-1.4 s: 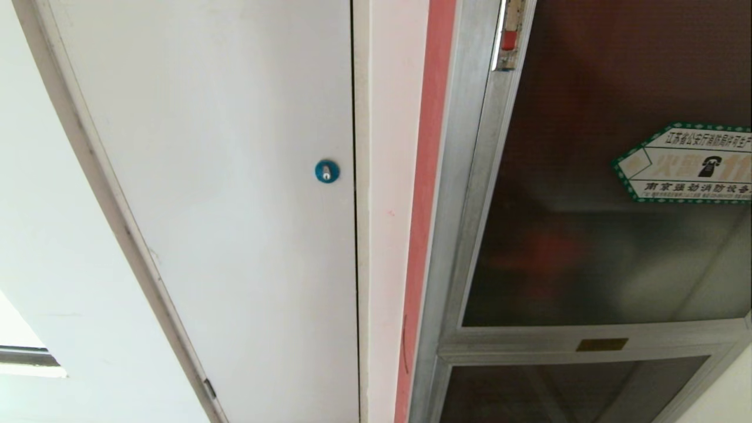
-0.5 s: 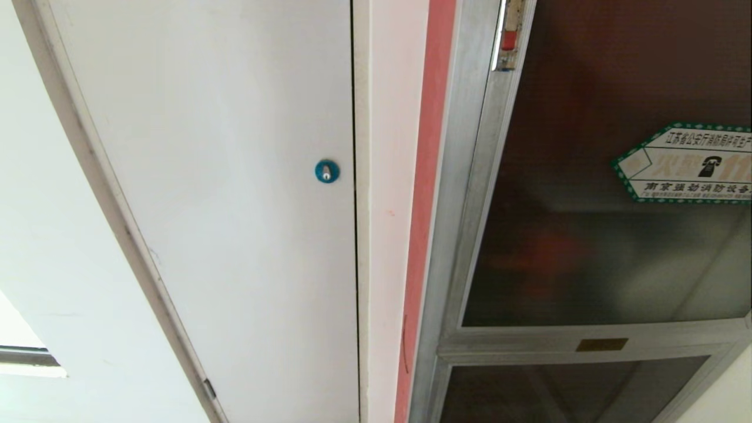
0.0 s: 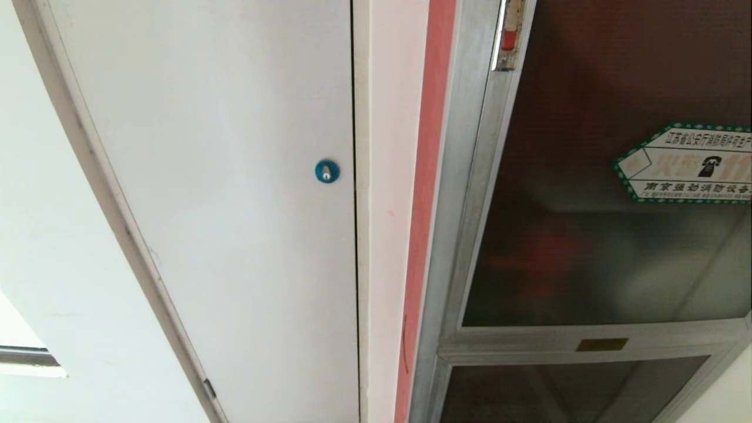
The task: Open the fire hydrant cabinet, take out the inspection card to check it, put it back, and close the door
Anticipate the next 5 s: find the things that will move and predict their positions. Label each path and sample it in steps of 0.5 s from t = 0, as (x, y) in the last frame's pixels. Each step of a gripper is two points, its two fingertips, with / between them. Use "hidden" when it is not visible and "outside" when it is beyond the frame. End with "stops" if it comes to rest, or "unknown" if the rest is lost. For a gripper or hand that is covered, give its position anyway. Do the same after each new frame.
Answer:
robot's right gripper: outside outside (692, 184)/(693, 183) (576, 94)/(577, 93) (537, 56)/(538, 56) (520, 41)/(521, 41) (515, 35)/(516, 35) (513, 38)/(514, 38) (512, 33)/(513, 33) (513, 39)/(514, 39) (513, 45)/(515, 45)

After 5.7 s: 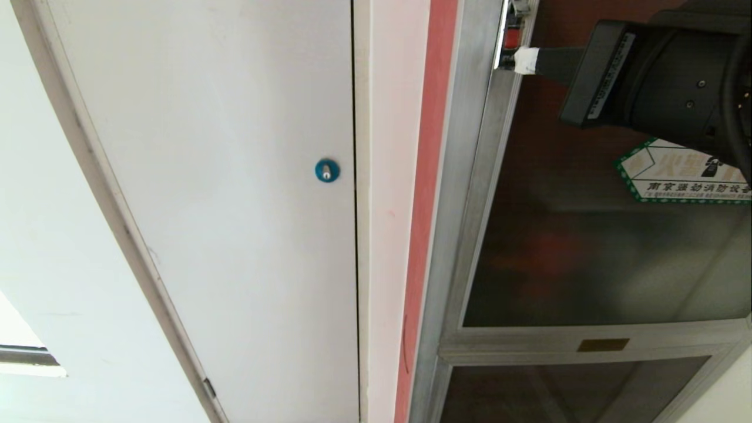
robot's right gripper: (514, 57)/(515, 58) (541, 41)/(544, 41) (533, 43)/(535, 43) (510, 26)/(553, 27) (490, 13)/(572, 18) (494, 4)/(588, 10) (486, 6)/(584, 11) (502, 11)/(560, 13) (526, 10)/(533, 10) (528, 9)/(535, 10) outside

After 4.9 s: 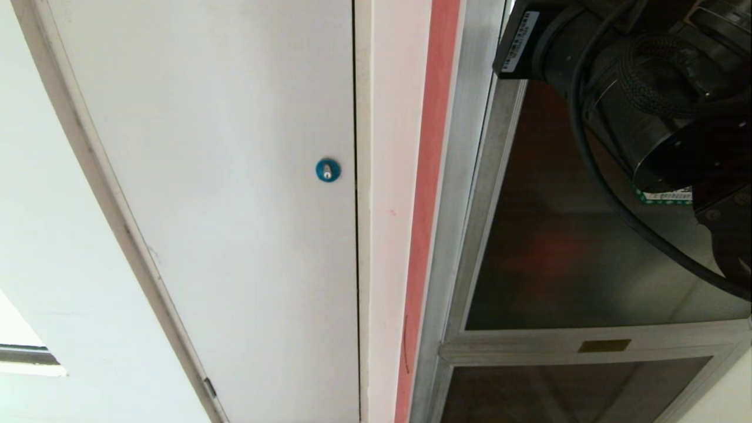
robot's right gripper: outside outside outside outside outside outside outside/(632, 3) (575, 13)/(690, 18) (637, 19)/(700, 23) (678, 50)/(681, 50) outside

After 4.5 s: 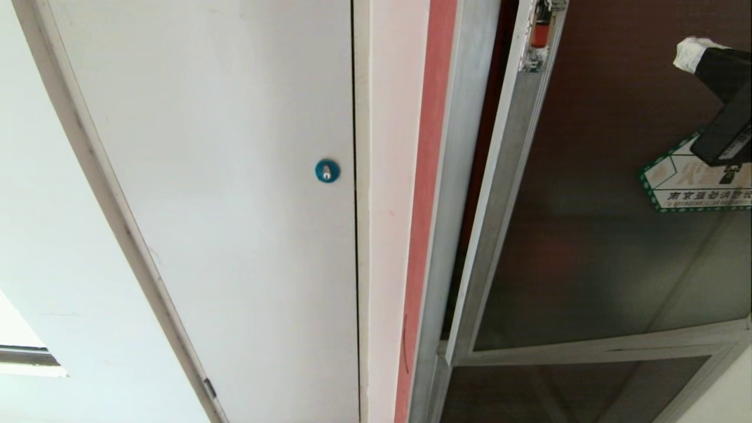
robot's right gripper: (675, 46)/(678, 46) outside outside outside outside outside outside outside stops

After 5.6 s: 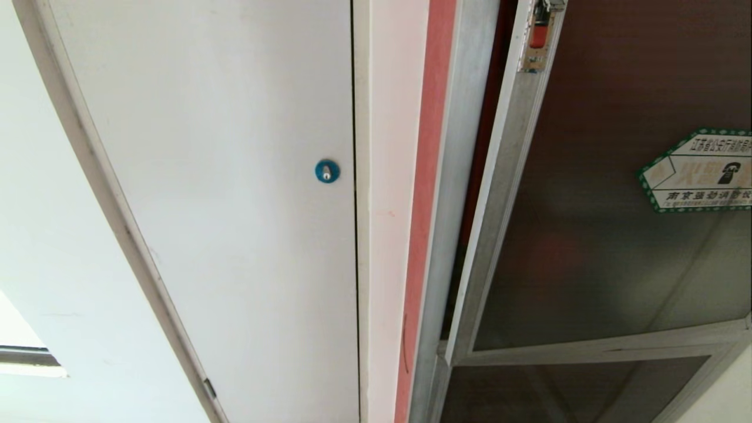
robot's left gripper: outside (10, 418)/(12, 420) (100, 277)/(100, 279) (238, 210)/(239, 211) (287, 208)/(288, 209) (331, 198)/(333, 198) (406, 192)/(408, 193) (457, 196)/(460, 197) (455, 199)/(457, 200) (457, 198)/(459, 200) (472, 191)/(474, 192)

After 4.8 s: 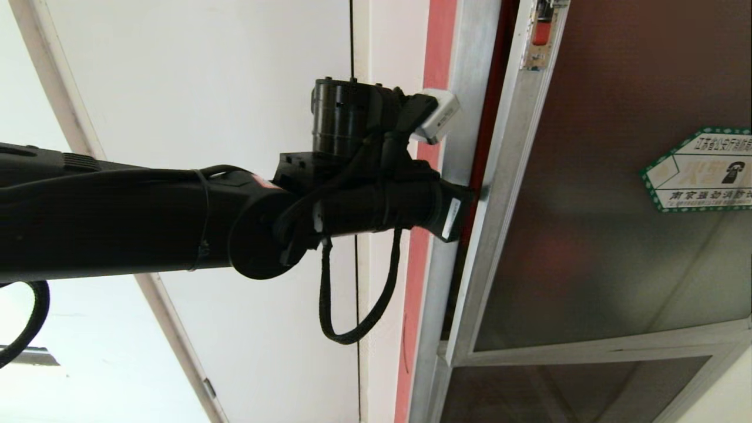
aluminium-framed glass cabinet door: (616, 183) (616, 183) (620, 187) (625, 192) (640, 207) (663, 233) (689, 263) (705, 325) (731, 363) (745, 369) hidden
robot's left gripper: (466, 198)/(468, 199) (475, 194)/(477, 196) (487, 199)/(490, 200) (498, 202)/(501, 203) (521, 208)/(523, 209) (567, 228)/(571, 230) (612, 254)/(617, 257) (666, 282)/(672, 286) (726, 324)/(732, 329) outside outside

